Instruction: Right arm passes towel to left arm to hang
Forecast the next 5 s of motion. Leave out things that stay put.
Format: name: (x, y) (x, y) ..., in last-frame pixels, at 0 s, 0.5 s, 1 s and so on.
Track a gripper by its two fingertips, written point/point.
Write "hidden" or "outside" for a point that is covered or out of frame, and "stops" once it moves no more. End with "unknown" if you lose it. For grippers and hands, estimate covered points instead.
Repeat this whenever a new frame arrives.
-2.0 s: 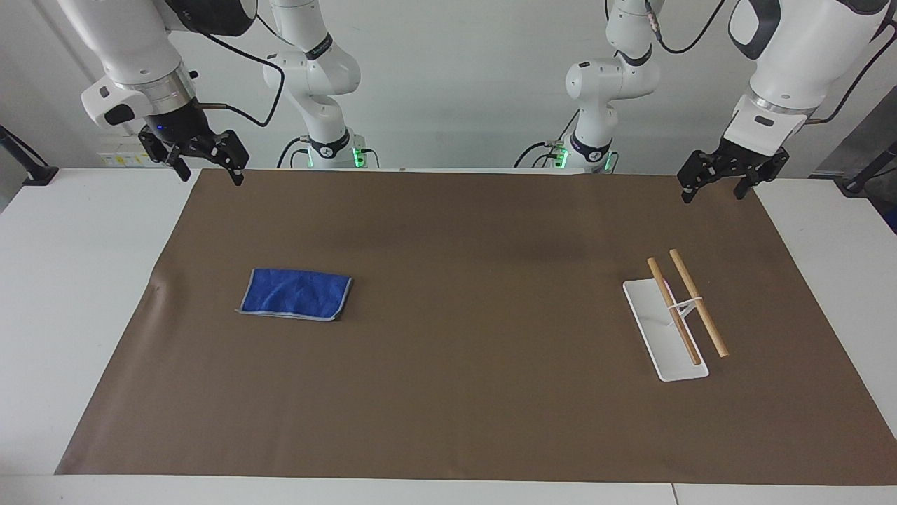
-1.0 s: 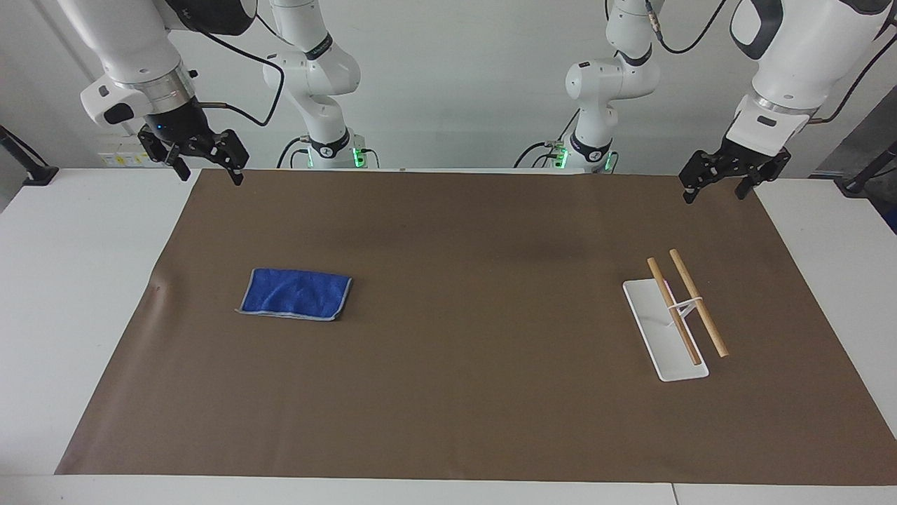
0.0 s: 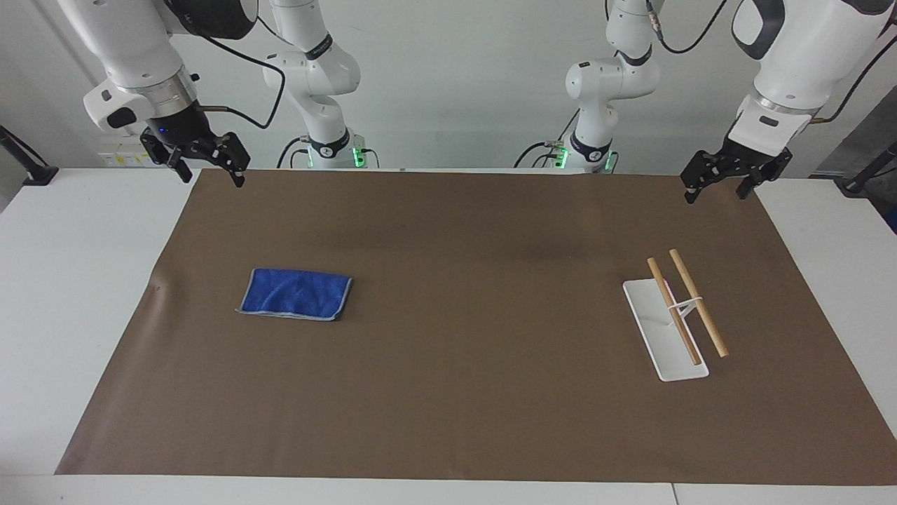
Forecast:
blue towel: (296, 295) (296, 295) (296, 295) (296, 295) (296, 295) (298, 297) (307, 299) (349, 289) (416, 278) (469, 272) (512, 264)
robot's left gripper: (692, 199)/(740, 195) (692, 200)/(739, 196) (693, 200)/(740, 196) (692, 201)/(739, 195) (692, 201)/(738, 195) (692, 201)/(738, 195) (687, 202)/(730, 194) (684, 230)/(709, 215) (668, 256)/(667, 237) (637, 263)/(618, 246) (561, 268)/(549, 249)
robot's right gripper: (198, 196)/(245, 199) (230, 242)/(273, 244) (256, 282)/(295, 283) (265, 292)/(302, 294) (269, 293)/(302, 295) (285, 296)/(289, 297) (292, 289)/(295, 290) (330, 281)/(332, 281) (397, 267)/(398, 268) (457, 266)/(457, 267) (493, 257)/(493, 258)

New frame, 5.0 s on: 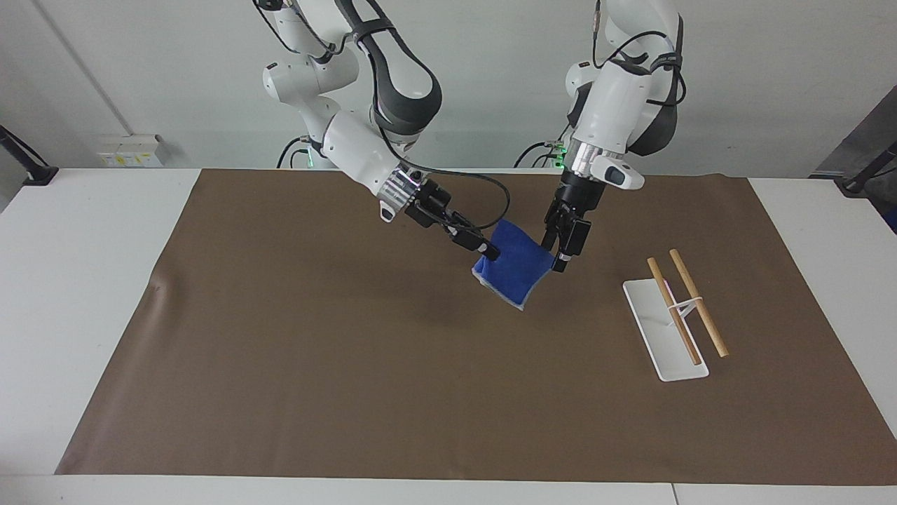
blue towel: (514, 264) (520, 260) (517, 260) (556, 272) (621, 290) (674, 299) (702, 302) (708, 302) (689, 305) (681, 306) (678, 309)
robot's left gripper: (559, 269)/(547, 250) (549, 278)/(539, 260) (541, 274)/(540, 273) (565, 282)/(565, 281) (638, 300)/(638, 299) (725, 304)/(724, 303) (764, 301)/(763, 300) (753, 303)/(753, 302) (733, 298)/(733, 298) (719, 297)/(718, 296) (735, 301)/(721, 282)
robot's right gripper: (494, 256)/(494, 257) (504, 251)/(505, 252) (504, 252)/(504, 253) (500, 252)/(501, 257) (435, 279)/(461, 277) (345, 299)/(385, 295) (279, 280)/(324, 282) (224, 230)/(271, 236) (189, 181)/(236, 187) stops

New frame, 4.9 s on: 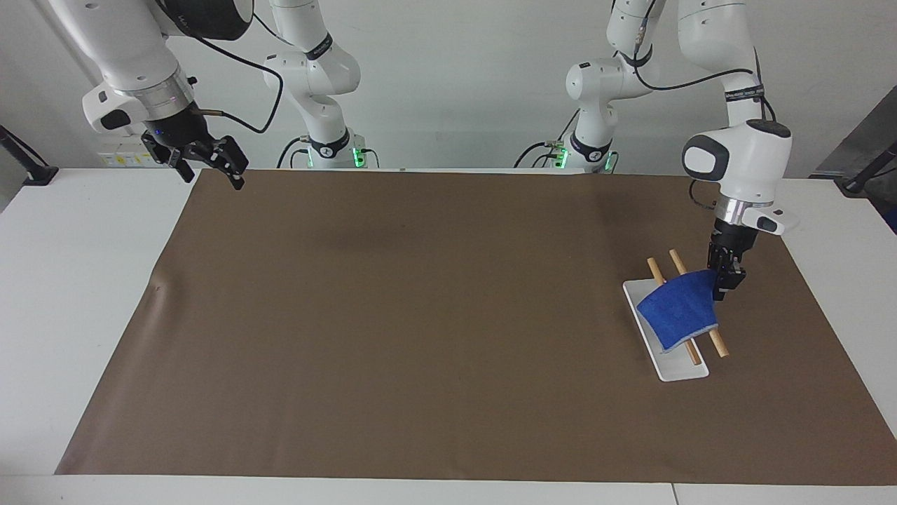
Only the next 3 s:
robot's left gripper: (725, 302)/(715, 287) (768, 301)/(748, 278) (770, 290)/(757, 264) (709, 238)/(726, 221) (699, 202)/(739, 193) (716, 179)/(764, 171) (715, 173)/(763, 167)

